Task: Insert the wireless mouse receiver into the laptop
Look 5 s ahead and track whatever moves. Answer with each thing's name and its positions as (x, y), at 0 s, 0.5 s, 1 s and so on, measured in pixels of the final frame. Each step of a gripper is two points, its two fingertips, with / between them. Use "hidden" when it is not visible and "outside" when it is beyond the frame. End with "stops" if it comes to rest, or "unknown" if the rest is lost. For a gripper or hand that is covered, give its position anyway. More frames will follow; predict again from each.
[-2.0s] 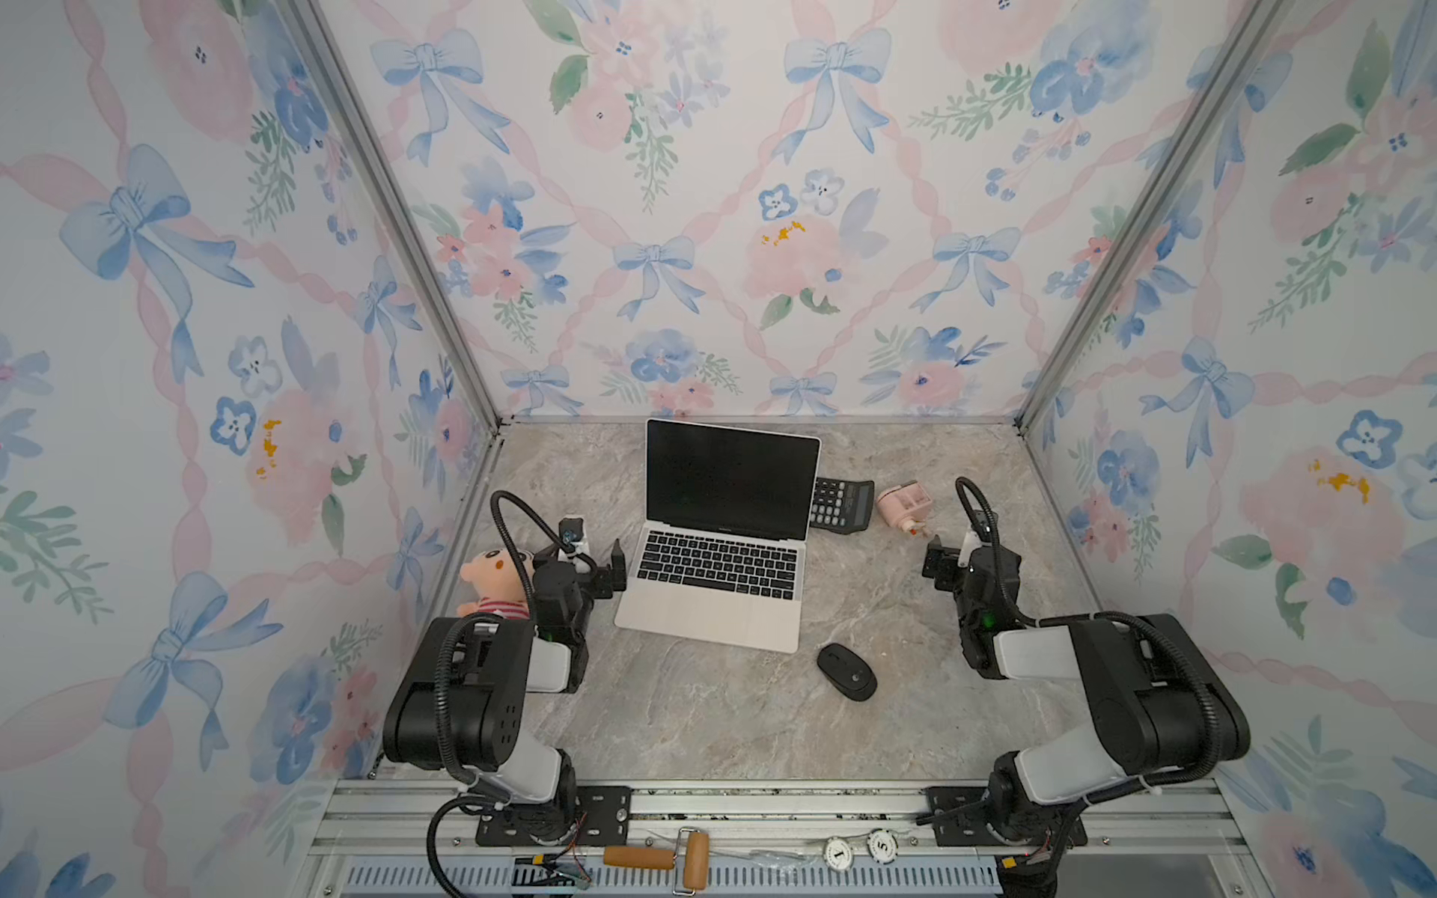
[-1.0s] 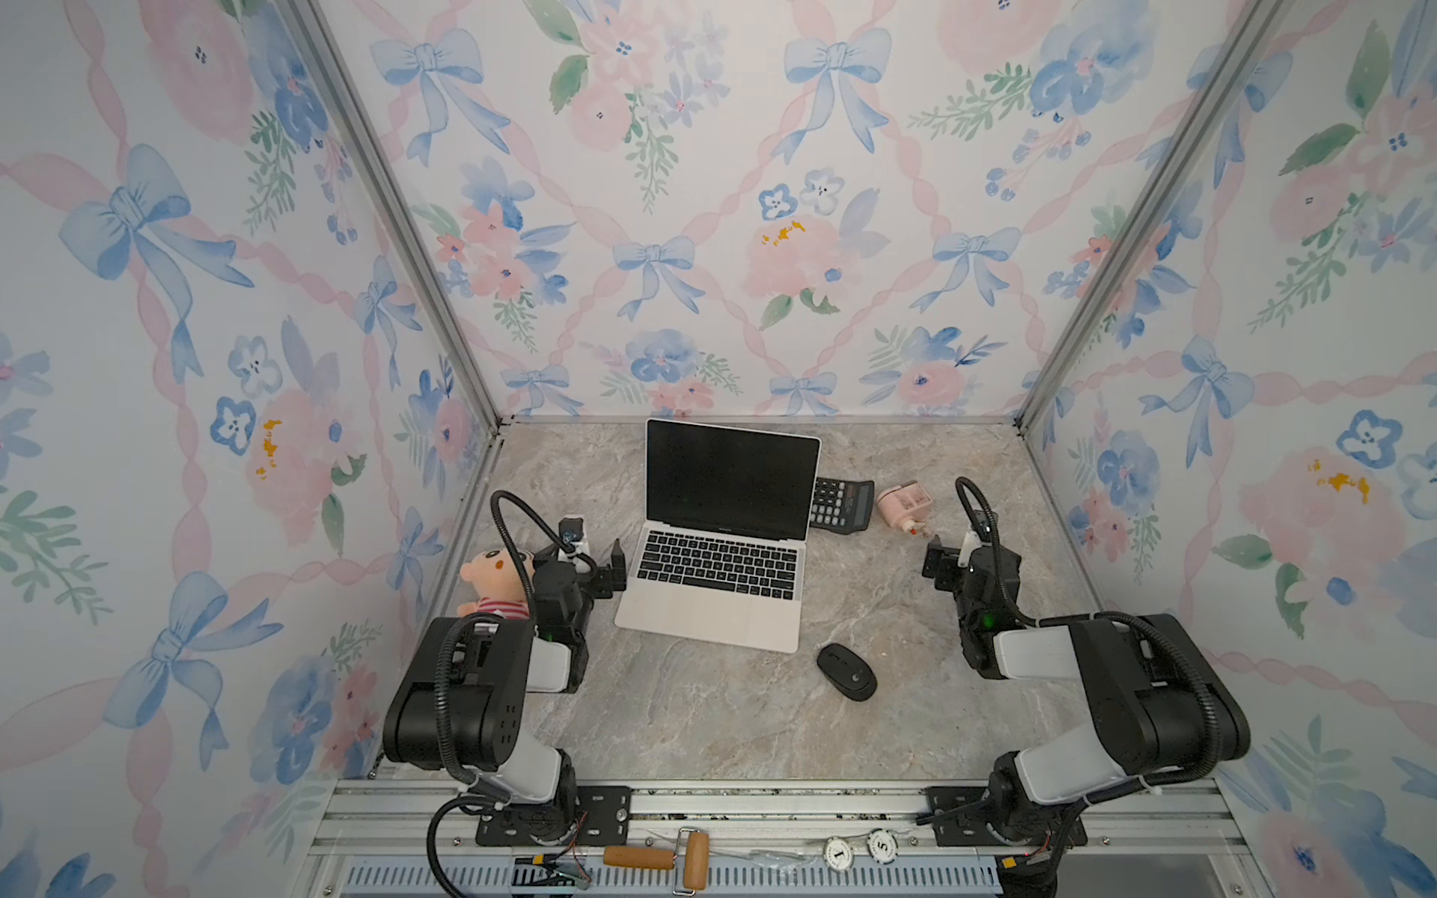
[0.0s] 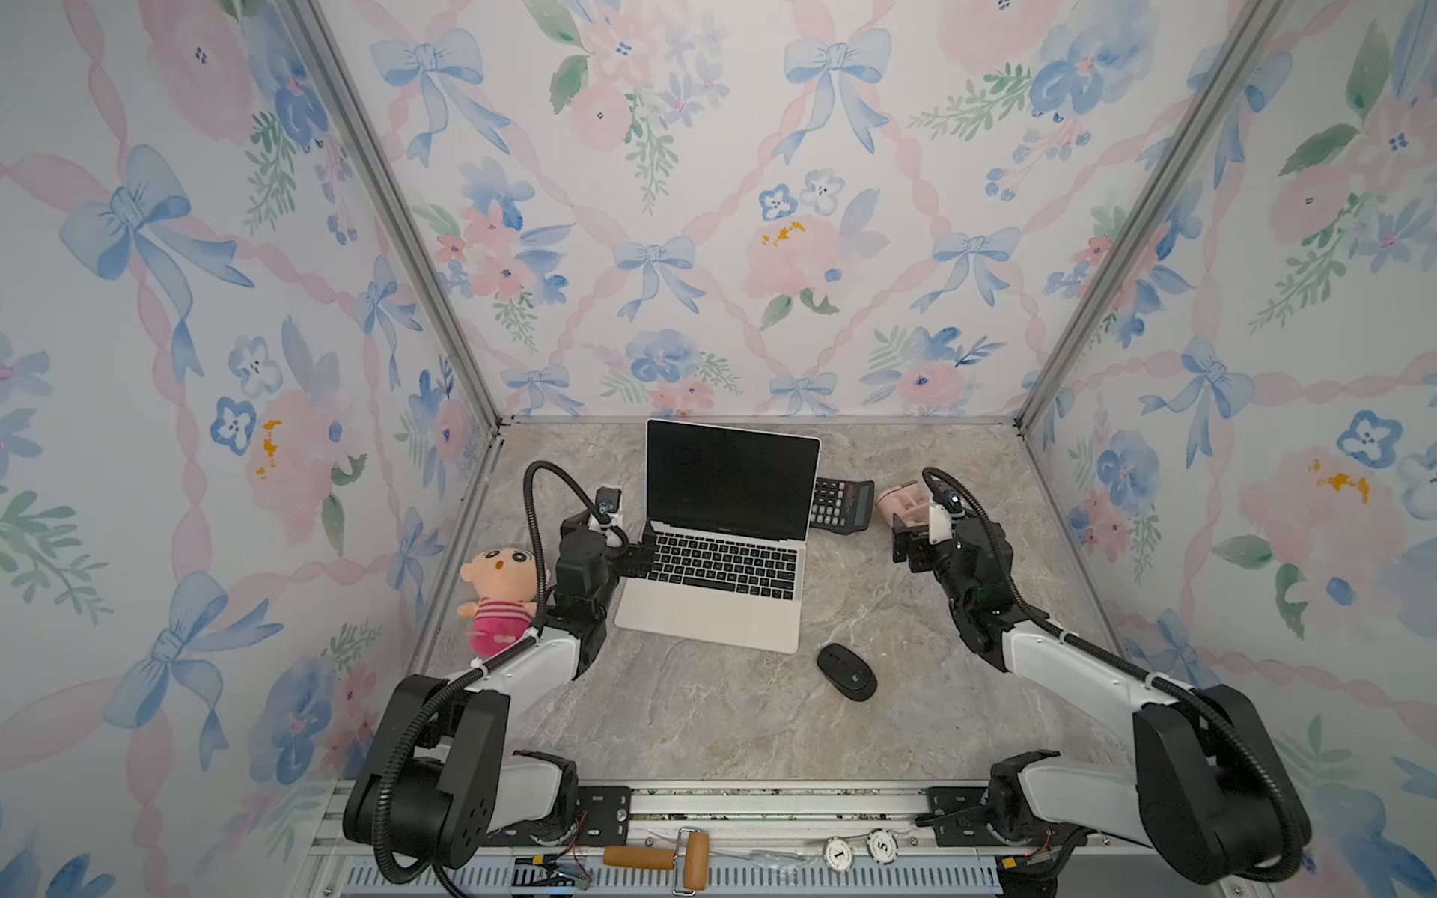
black wireless mouse: (847, 671) (847, 671) (847, 671) (844, 666) (832, 645) (827, 638) (821, 637) (806, 625) (791, 613) (787, 563) (785, 586)
robot's left gripper: (591, 512)/(648, 521) (647, 536)/(697, 543) (658, 562)/(706, 568) (643, 559)/(693, 564) (701, 577)/(743, 609) (806, 573)/(817, 643) (824, 602)/(821, 664) (821, 626)/(820, 648) (807, 620)/(810, 638) (791, 573)/(796, 585) (794, 603)/(796, 613)
robot's right gripper: (895, 517)/(951, 509) (798, 625)/(840, 586) (827, 695)/(873, 665) (827, 694)/(859, 674) (821, 679)/(847, 665) (817, 652)/(836, 642) (811, 660)/(826, 647) (806, 659)/(821, 645) (834, 600)/(858, 574) (803, 618)/(827, 572) (802, 586)/(824, 555)

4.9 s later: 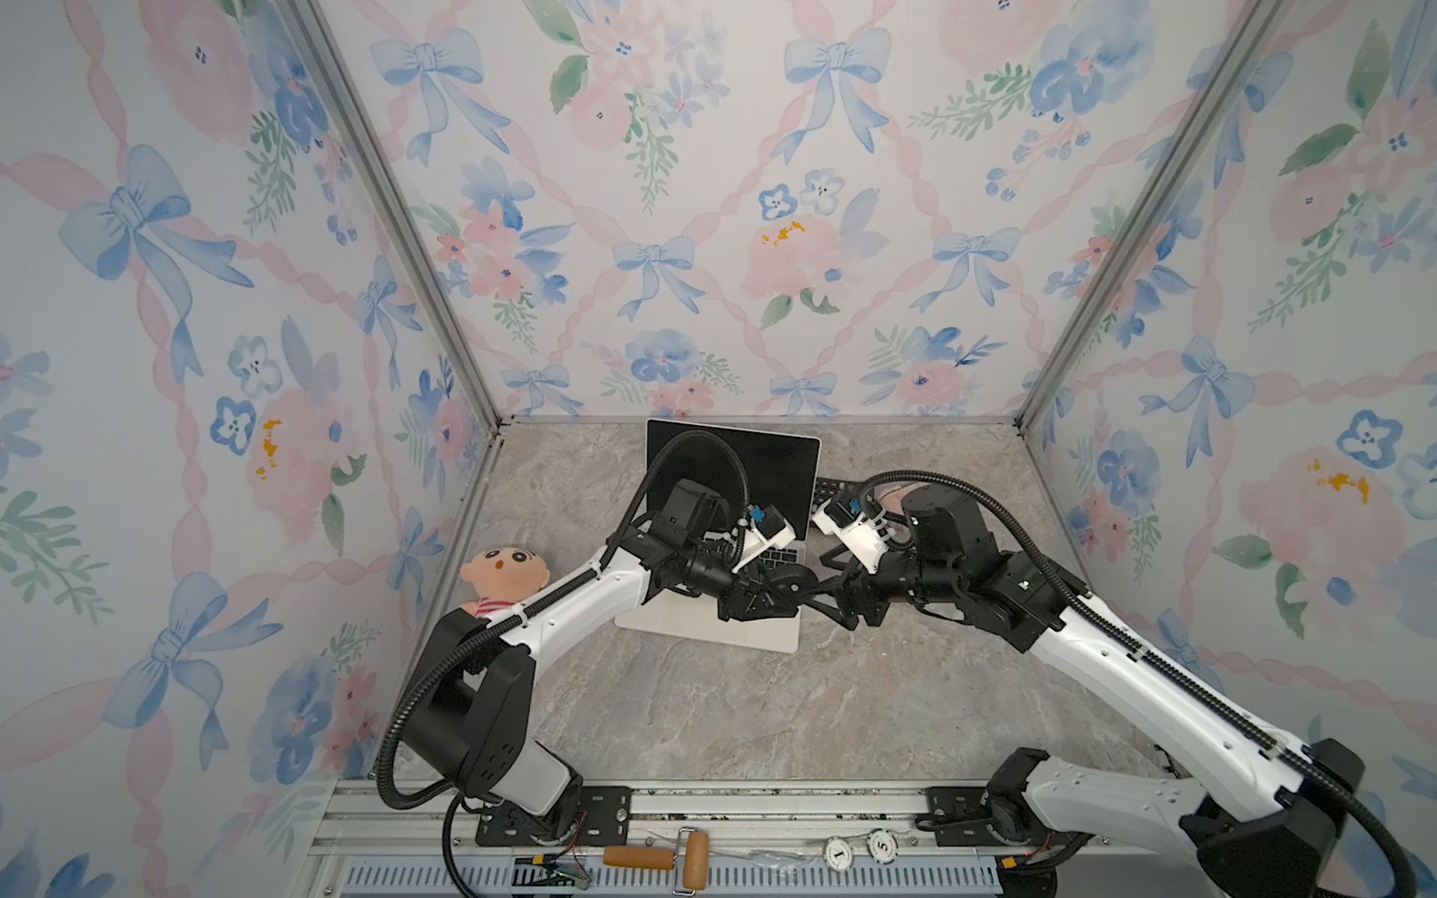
black wireless mouse: (784, 586) (790, 588) (789, 585) (782, 572) (777, 560) (775, 555) (775, 555) (775, 570) stops
robot's left gripper: (792, 601)/(795, 610) (798, 605)/(798, 614) (796, 607)/(796, 617) (742, 551)/(766, 586) (748, 541)/(768, 556) (763, 547)/(769, 553) (767, 549)/(770, 551) (767, 559)/(772, 559) (779, 580)/(784, 579) stops
robot's right gripper: (800, 594)/(822, 561) (789, 590)/(806, 564) (783, 592)/(789, 581) (809, 553)/(816, 553) (786, 546)/(789, 546) (777, 548)/(778, 548) (777, 544)/(779, 544) (786, 565)/(806, 559) (790, 586)/(805, 583) stops

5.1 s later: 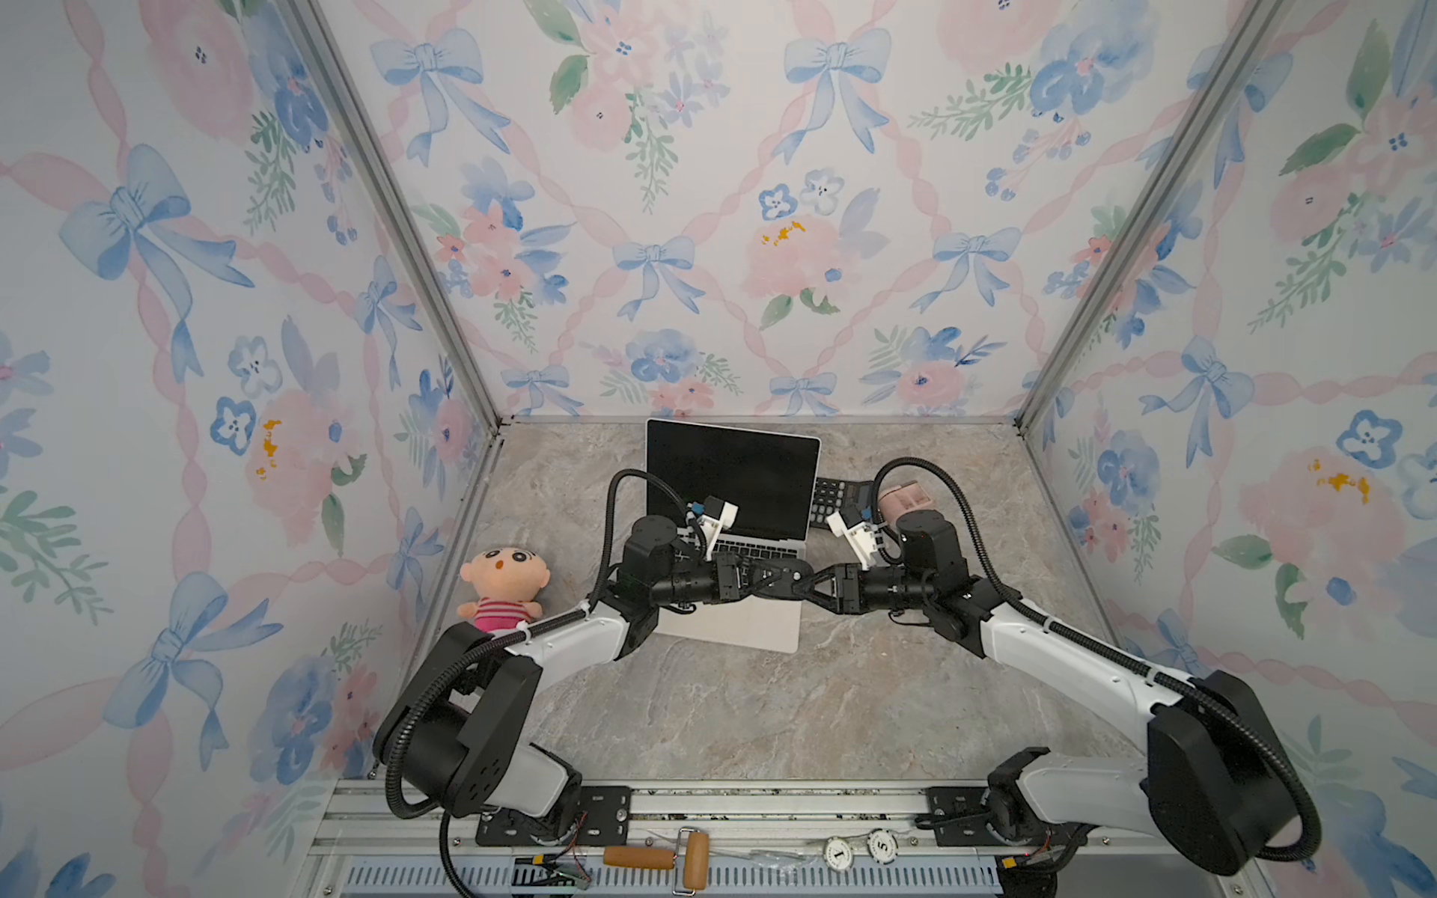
black wireless mouse: (777, 579) (781, 583) (776, 578) (775, 577) (771, 583) (761, 596) (753, 608) (771, 638) (780, 655) stops
black mouse battery cover: (799, 581) (803, 585) (806, 584) (819, 587) (828, 594) (879, 593) (900, 605) (903, 608) hidden hidden hidden
robot's left gripper: (775, 576)/(779, 575) (779, 582)/(783, 581) (772, 576)/(777, 575) (772, 574)/(777, 573) (768, 581)/(773, 579) (757, 589)/(763, 588) (750, 607)/(756, 606) (766, 631)/(774, 631) (781, 652)/(790, 650) stops
robot's right gripper: (794, 588)/(804, 587) (790, 590)/(800, 588) (796, 589)/(804, 588) (810, 586)/(815, 585) (831, 587)/(833, 587) (861, 578)/(865, 578) (895, 607)/(902, 604) (859, 609)/(891, 601) (809, 653)/(838, 658) (788, 646)/(812, 653) (783, 648)/(806, 656)

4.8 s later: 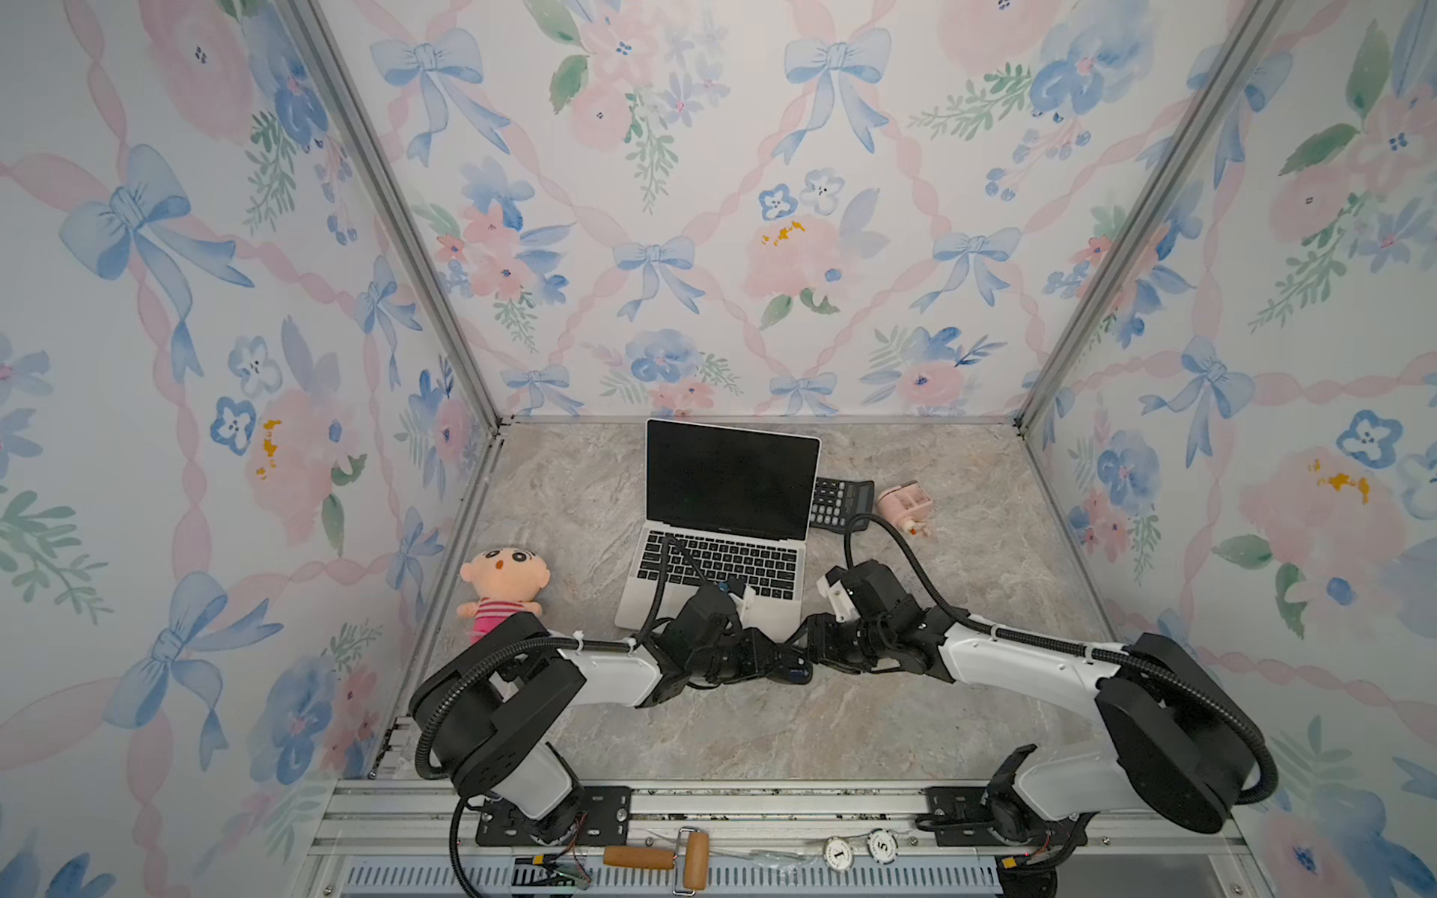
black wireless mouse: (779, 662) (777, 662) (777, 664) (772, 665) (742, 673) (727, 677) stops
small USB receiver: hidden hidden (777, 640) (793, 641) (815, 649) (820, 651) (820, 651) (820, 651) (821, 657) stops
robot's left gripper: (777, 661)/(787, 658) (775, 661)/(784, 658) (774, 665)/(783, 661) (772, 662)/(781, 659) (734, 673)/(742, 670) (683, 670)/(711, 659) (661, 646)/(688, 634) (666, 640)/(690, 629) (675, 635)/(684, 631) stops
robot's right gripper: (784, 648)/(809, 655) (780, 648)/(802, 657) (782, 651)/(798, 660) (795, 638)/(813, 643) (809, 636)/(820, 634) (801, 627)/(809, 625) (790, 627)/(797, 625) (787, 641)/(794, 639) (811, 642)/(813, 641) (827, 658)/(830, 657) (836, 664)/(856, 658)

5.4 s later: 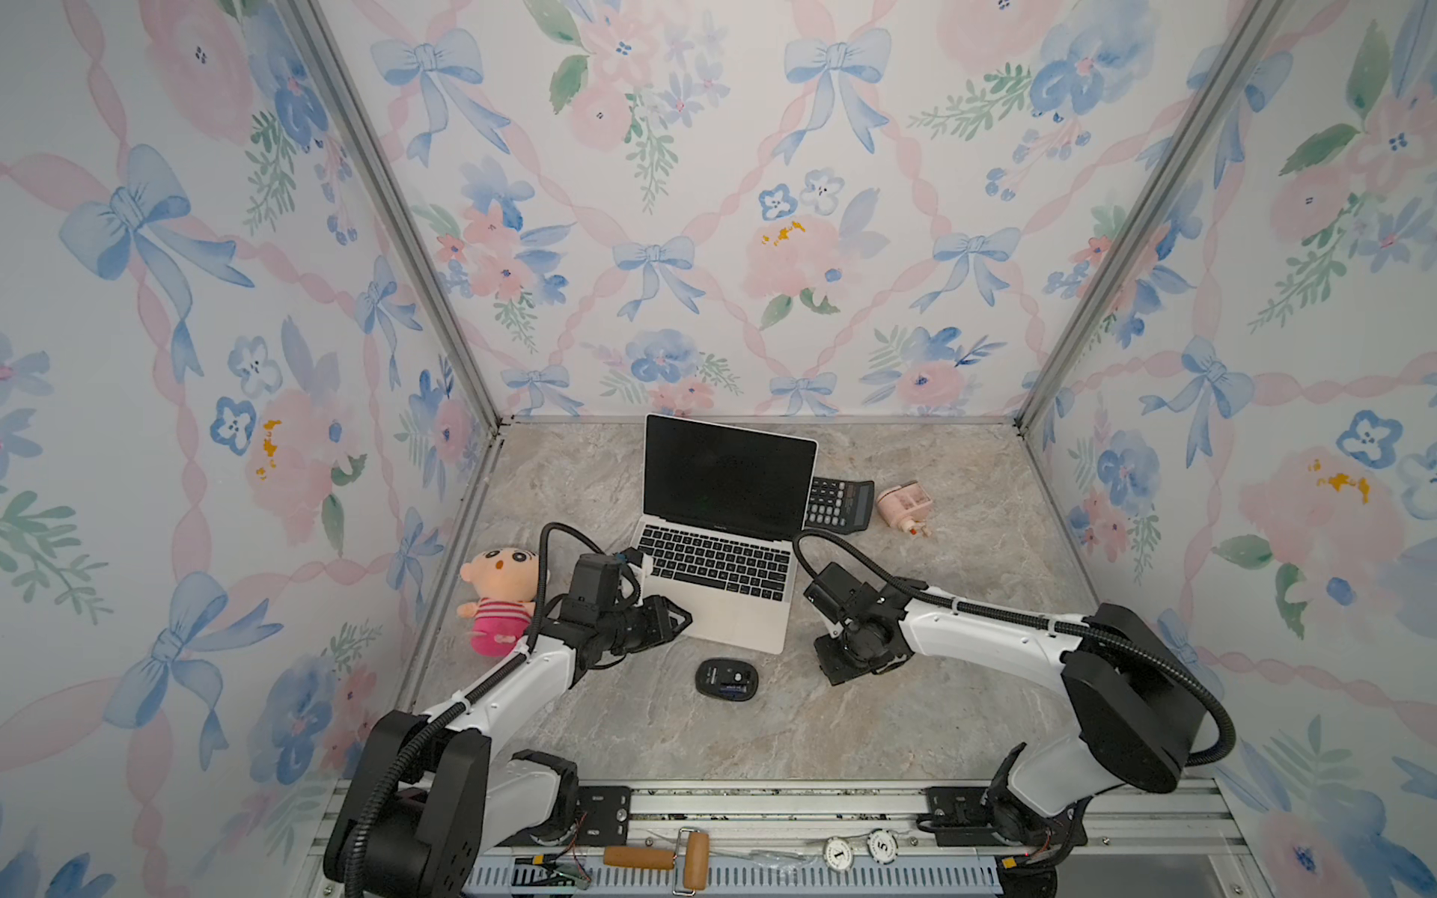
robot's left gripper: (677, 624)/(690, 619) (677, 626)/(691, 620) (677, 626)/(691, 620) (663, 587)/(676, 580) (621, 537)/(632, 528) (630, 528)/(640, 519) (641, 519)/(651, 512) (645, 512)/(654, 506) (645, 512)/(658, 502) (644, 513)/(658, 503) (629, 520)/(645, 510)
robot's right gripper: (825, 671)/(848, 662) (818, 669)/(835, 662) (820, 665)/(828, 662) (831, 635)/(838, 631) (817, 589)/(822, 584) (806, 587)/(809, 581) (811, 576)/(814, 571) (807, 573)/(810, 567) (804, 573)/(806, 567) stops

